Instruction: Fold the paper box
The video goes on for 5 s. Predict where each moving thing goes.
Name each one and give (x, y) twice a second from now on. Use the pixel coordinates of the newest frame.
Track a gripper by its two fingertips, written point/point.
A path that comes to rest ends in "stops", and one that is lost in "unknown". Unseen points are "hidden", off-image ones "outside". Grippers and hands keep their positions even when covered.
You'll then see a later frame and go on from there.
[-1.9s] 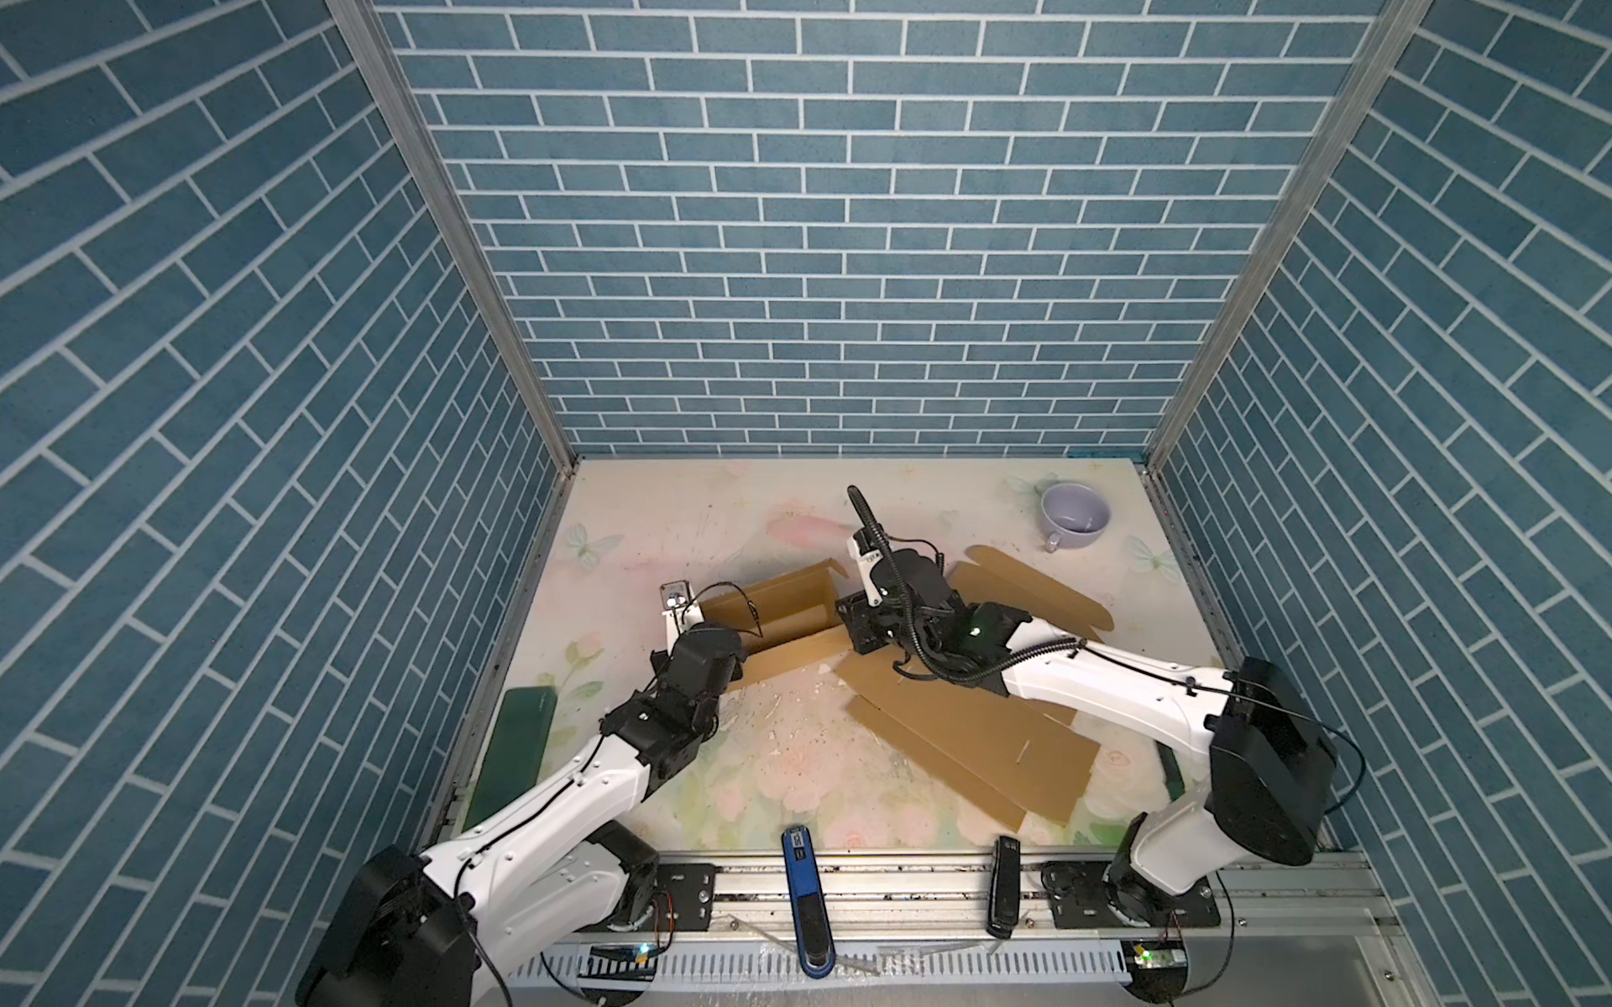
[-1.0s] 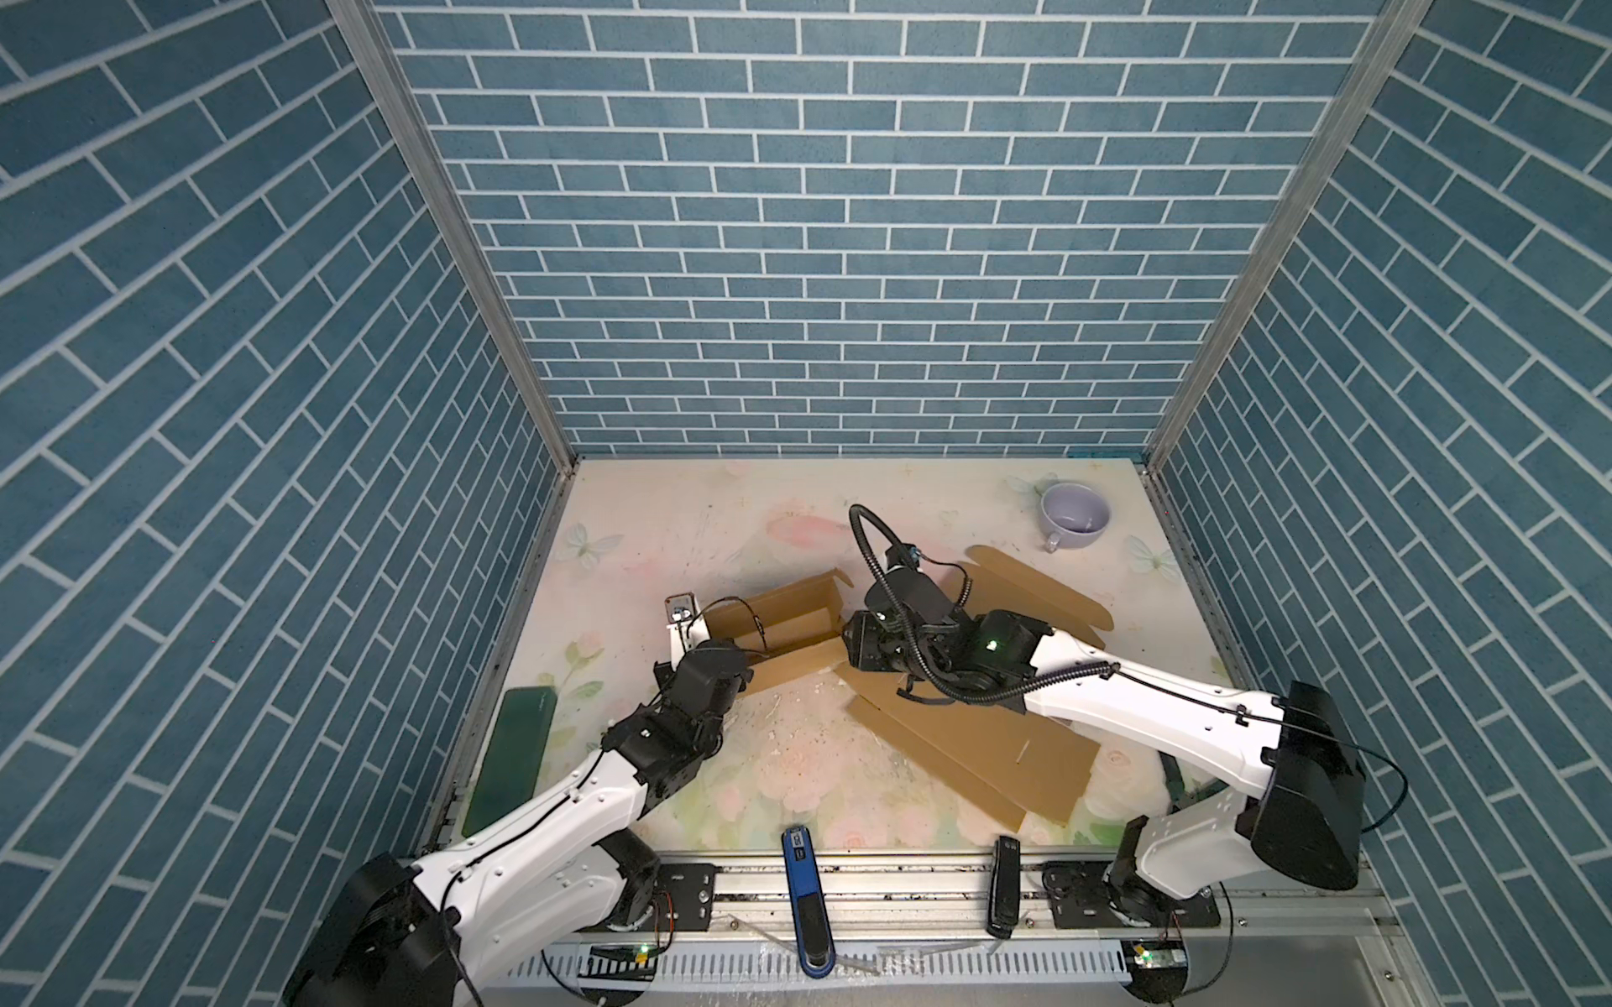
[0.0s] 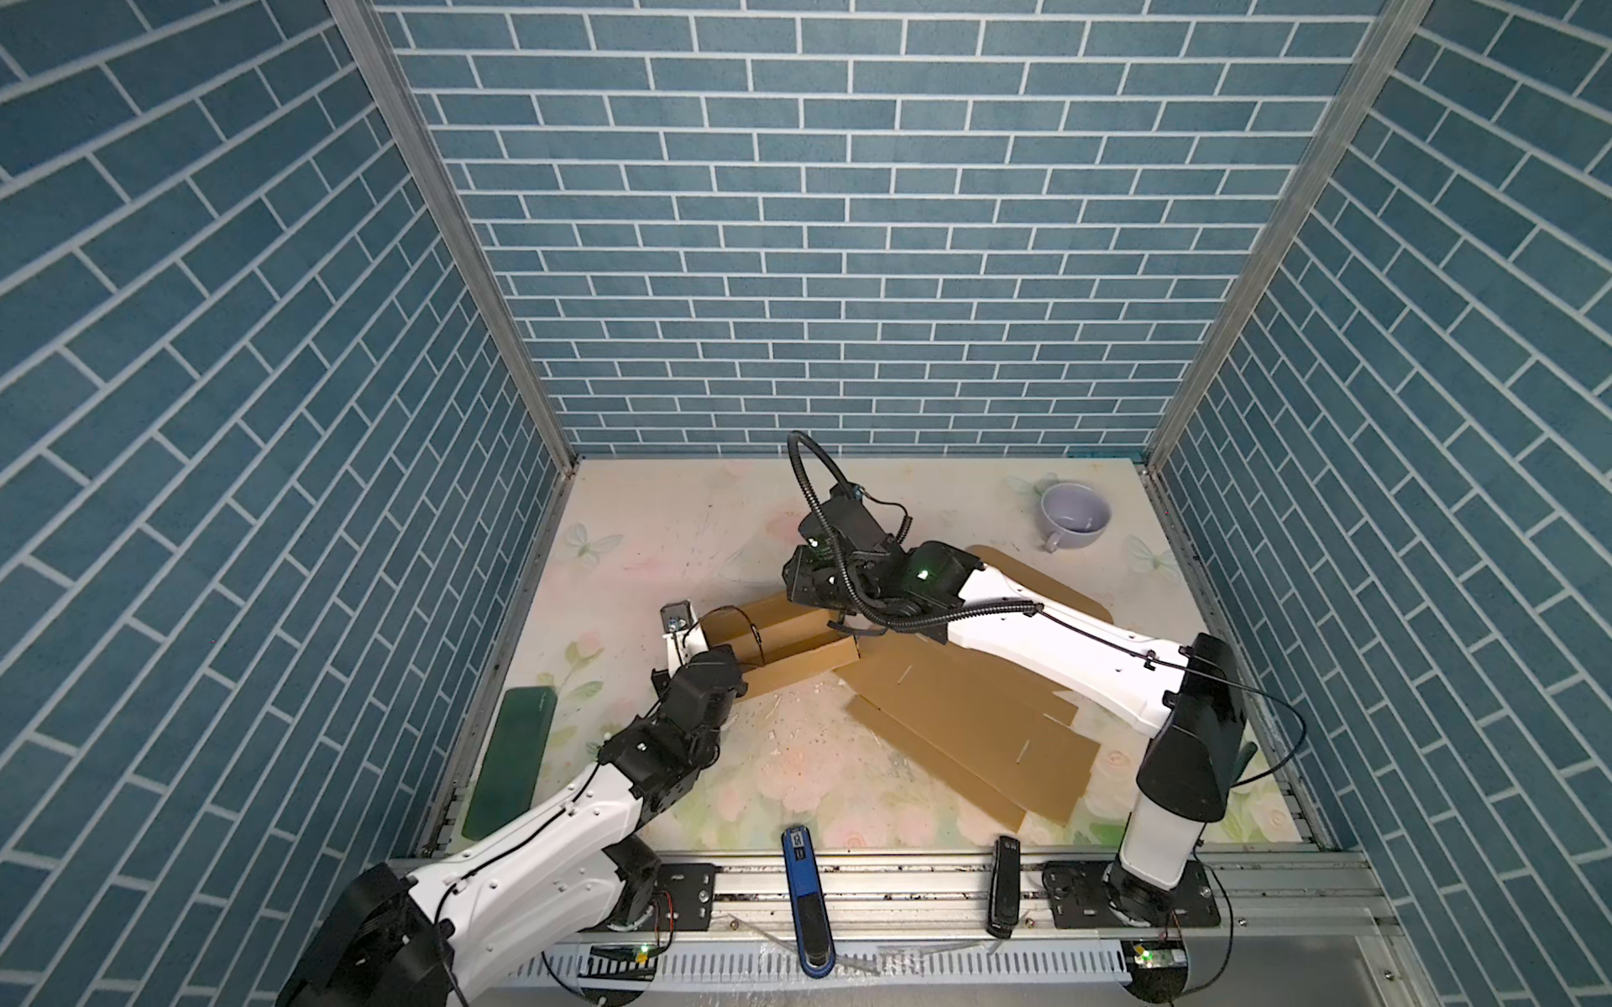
robot's left gripper: (703, 637)/(704, 637) (703, 637)/(704, 637) (701, 640)/(702, 639) (702, 638)/(703, 638) (703, 638)/(704, 638) (701, 644)/(706, 643) (695, 654)/(704, 652) (687, 664)/(702, 661) (671, 674)/(694, 668) (654, 684)/(686, 673) (659, 682)/(696, 667)
robot's right gripper: (786, 569)/(810, 573) (802, 569)/(828, 578) (796, 566)/(822, 580) (788, 575)/(808, 586) (793, 583)/(802, 589) (796, 588)/(801, 591) (798, 597)/(801, 600) (801, 614)/(804, 617) (805, 617)/(808, 620) (812, 638)/(815, 641) (820, 654)/(837, 665)

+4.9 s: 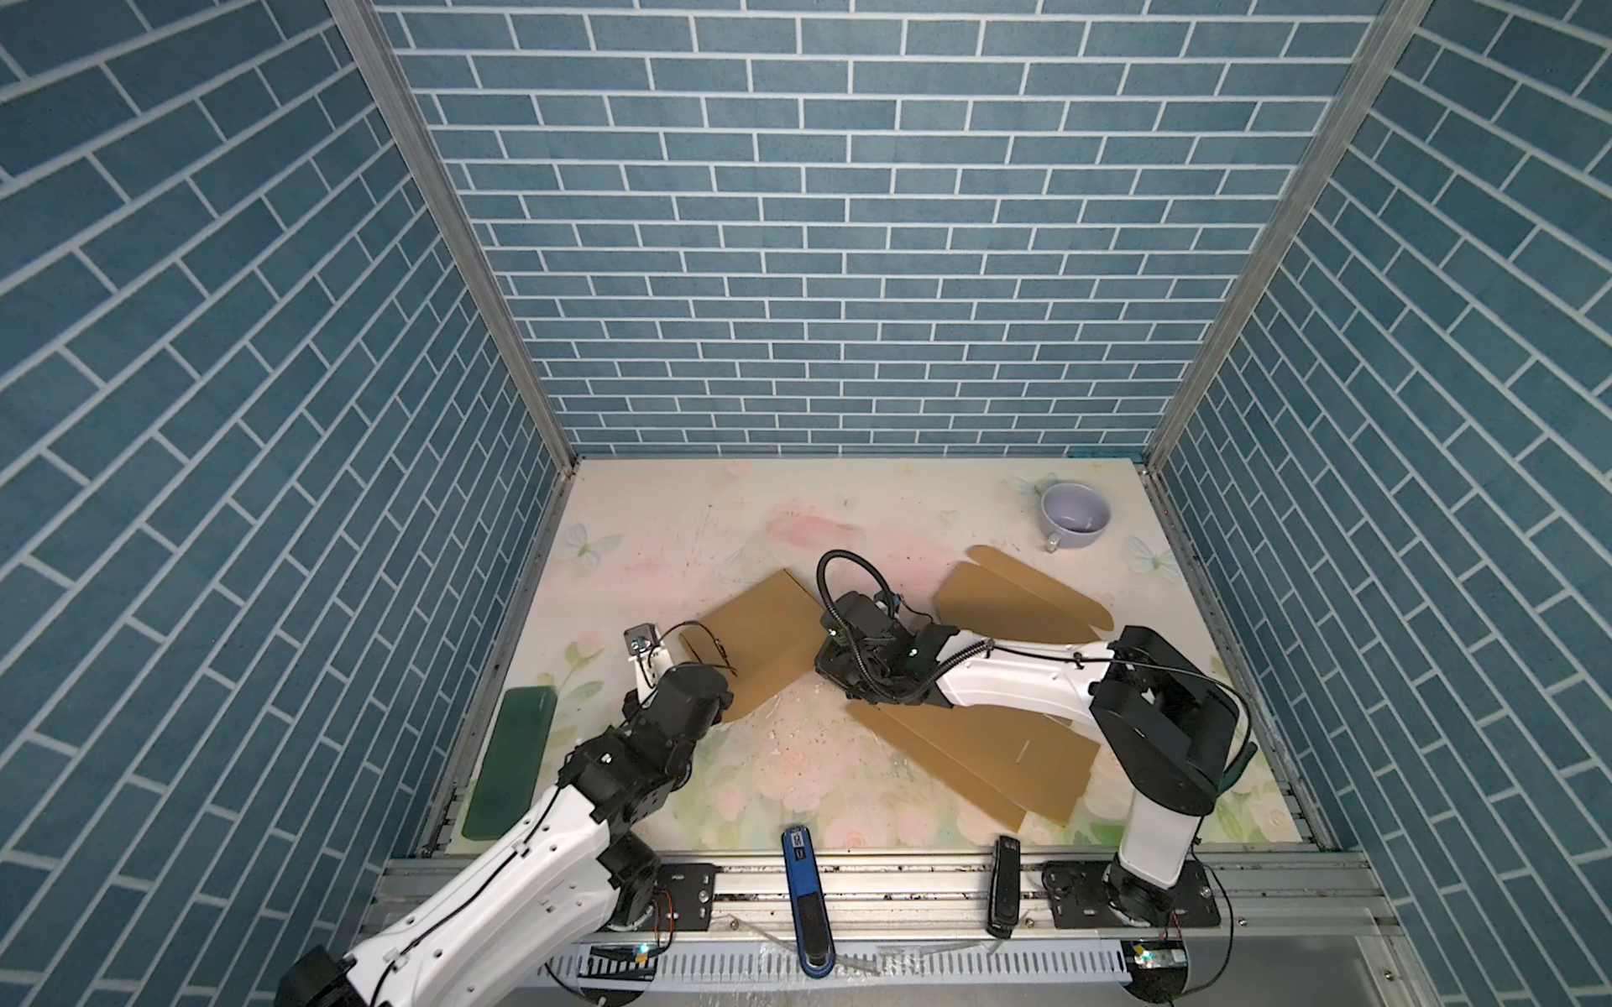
robot's left gripper: (661, 683)/(699, 669) (671, 681)/(705, 664) (676, 671)/(706, 654) (691, 655)/(711, 644) (686, 645)/(710, 632) (674, 625)/(701, 611) (683, 666)/(704, 656) (693, 662)/(706, 656) (691, 666)/(700, 662) stops
robot's right gripper: (817, 657)/(832, 668) (843, 602)/(861, 608) (815, 591)/(835, 589) (817, 607)/(832, 605) (817, 613)/(828, 612) (816, 618)/(826, 617) (824, 594)/(835, 593) (831, 587)/(841, 587) stops

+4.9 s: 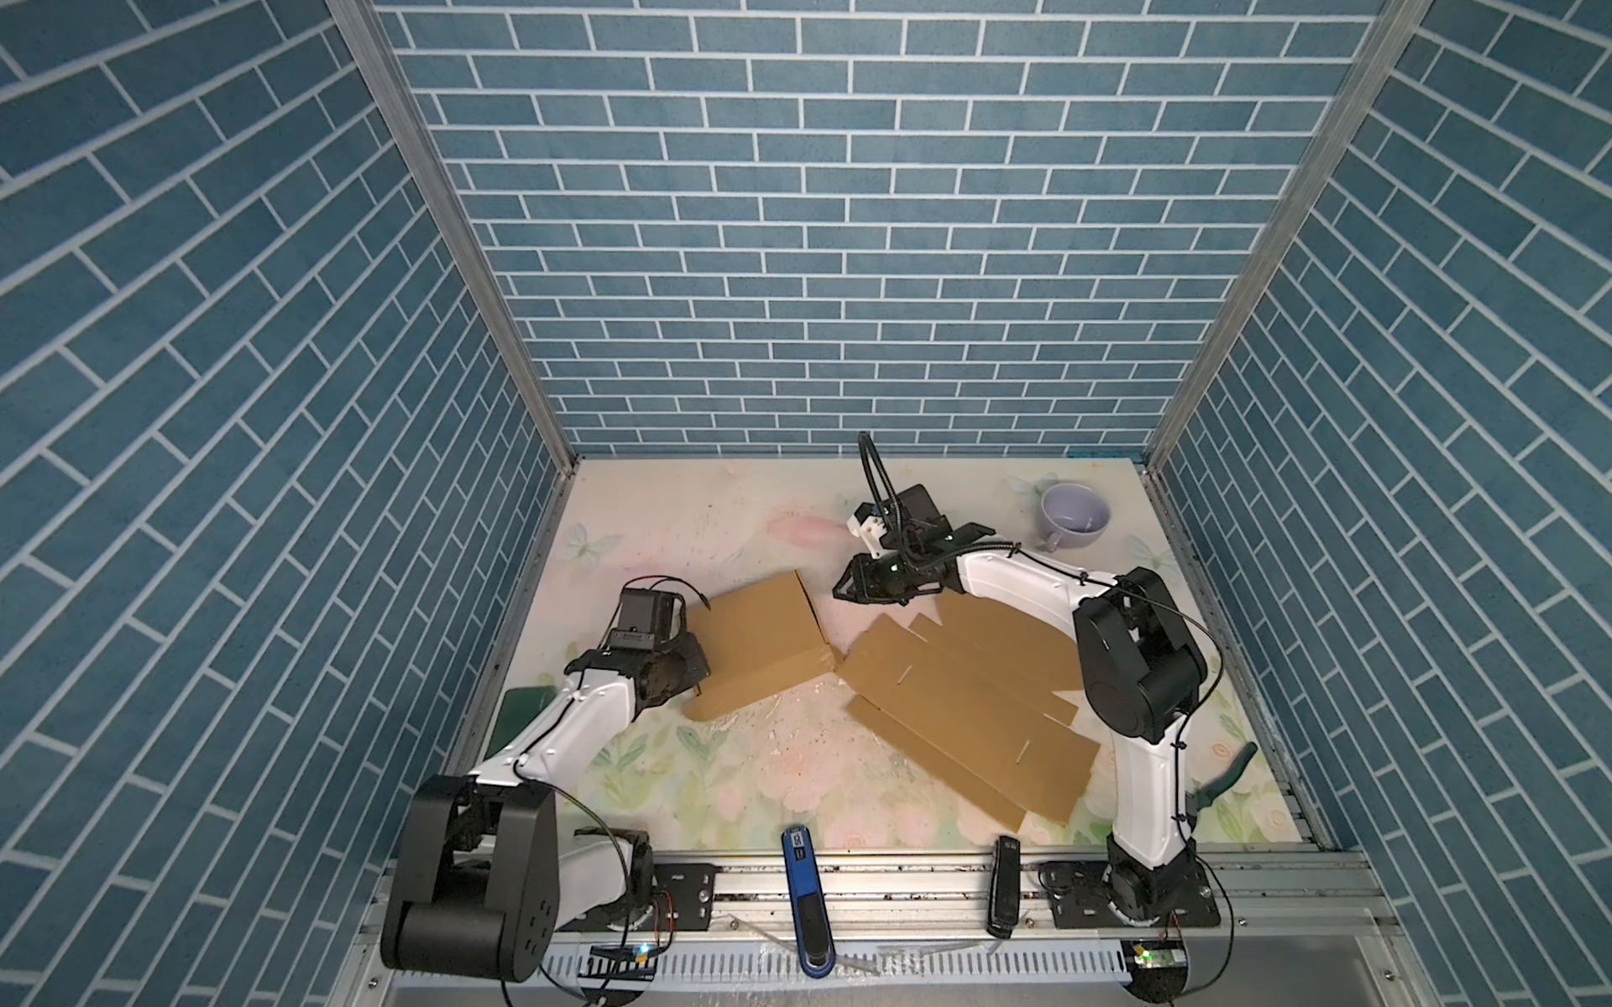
brown cardboard box: (756, 644) (760, 638) (764, 633) (766, 628) (768, 624) (772, 619) (779, 607) (793, 597) (793, 594) (791, 602) (810, 574)
robot's left gripper: (690, 668)/(692, 667) (697, 660)/(699, 659) (703, 656)/(704, 656) (703, 652)/(705, 652) (706, 648)/(708, 648) (709, 644)/(711, 643) (715, 628)/(716, 627) (731, 615)/(733, 615) (733, 610)/(736, 609) (747, 598)/(755, 595) (716, 567)/(754, 555)
robot's right gripper: (835, 592)/(847, 593) (804, 583)/(829, 585) (804, 595)/(830, 599) (802, 592)/(825, 600) (811, 584)/(836, 592) (812, 577)/(835, 585) (805, 575)/(828, 585) (798, 573)/(820, 583) (804, 577)/(822, 587) (804, 585)/(816, 591) (818, 576)/(830, 583)

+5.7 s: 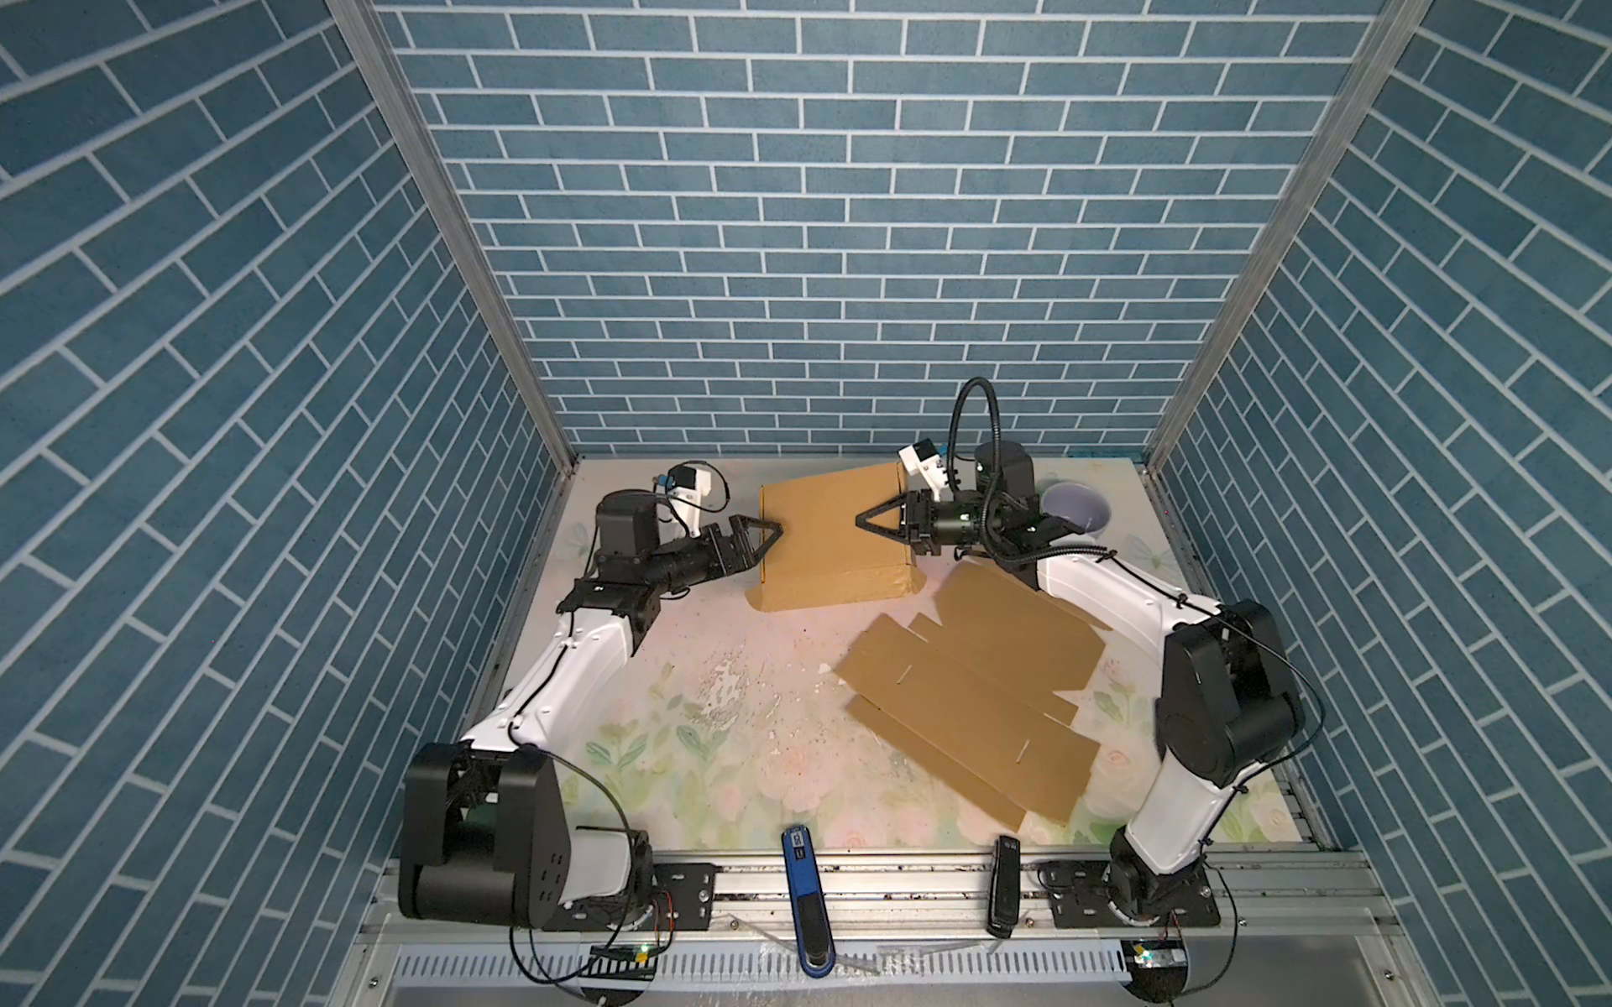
robot's left gripper: (743, 541)/(779, 528) (777, 539)/(802, 527) (799, 524)/(812, 510) (808, 521)/(816, 505) (808, 527)/(818, 514) (810, 525)/(818, 513) (813, 523)/(818, 511) (810, 532)/(819, 524) (814, 536)/(823, 529) (823, 527)/(828, 519) (832, 526)/(835, 517)
robot's right gripper: (857, 521)/(863, 528) (853, 508)/(856, 516) (860, 505)/(861, 511) (864, 503)/(865, 509) (866, 506)/(866, 511) (868, 503)/(868, 508) (870, 501)/(870, 507) (870, 505)/(869, 510) (876, 506)/(875, 512) stops

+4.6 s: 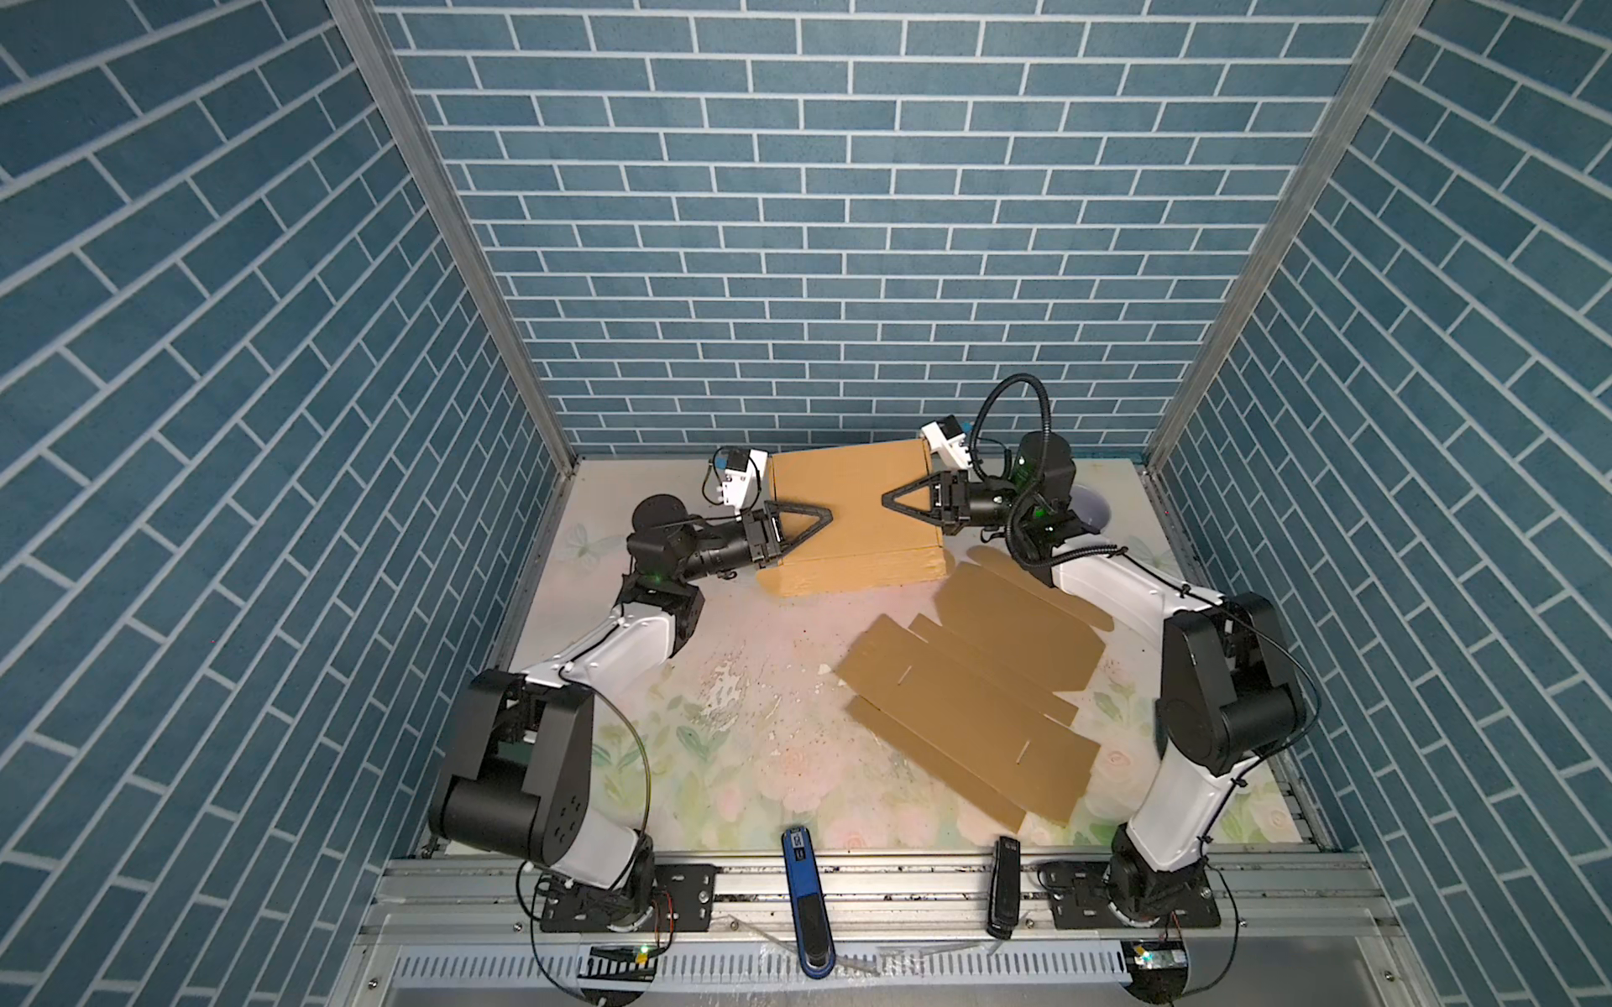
brown cardboard box: (851, 516) (857, 516) (851, 509) (827, 503) (811, 526) (806, 564) (811, 579) stops
robot's left gripper: (826, 524)/(830, 515) (833, 525)/(835, 517) (833, 521)/(834, 514) (792, 505)/(791, 494) (777, 536)/(777, 516) (768, 580)/(767, 554) (770, 596)/(771, 570) stops
robot's right gripper: (882, 500)/(880, 507) (885, 503)/(884, 510) (885, 500)/(885, 511) (931, 484)/(938, 499) (944, 542)/(978, 528) (916, 601)/(941, 562) (888, 610)/(904, 563) (861, 621)/(872, 572) (850, 615)/(859, 573) (846, 615)/(852, 577) (844, 619)/(849, 584)

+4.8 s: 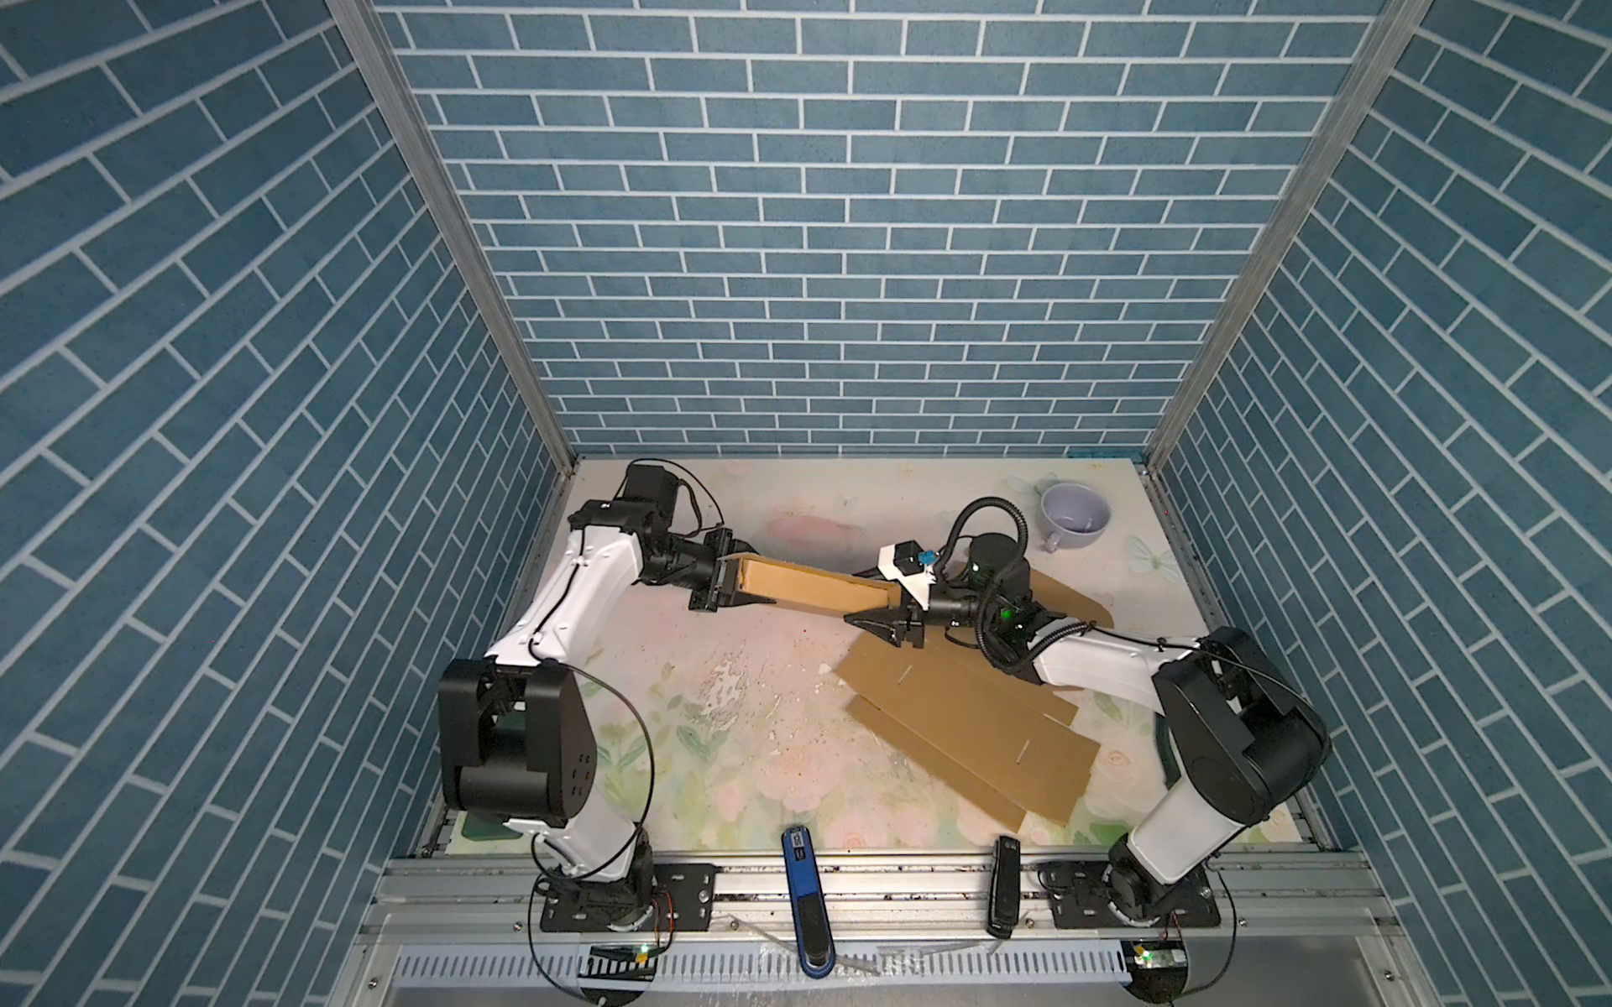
brown cardboard box: (816, 584) (816, 587) (814, 592) (814, 590) (809, 594) (795, 610) (781, 626) stops
robot's left gripper: (774, 598)/(779, 573) (774, 600)/(779, 574) (777, 602)/(782, 578) (765, 591)/(775, 549) (632, 529)/(643, 495) (650, 549)/(663, 539) (646, 586)/(670, 580) (655, 580)/(682, 578) (683, 584)/(705, 587) stops
robot's right gripper: (844, 617)/(850, 581) (844, 617)/(847, 589) (845, 620)/(849, 595) (848, 613)/(852, 589) (852, 626)/(857, 604) (831, 636)/(836, 614) (810, 644)/(814, 622) stops

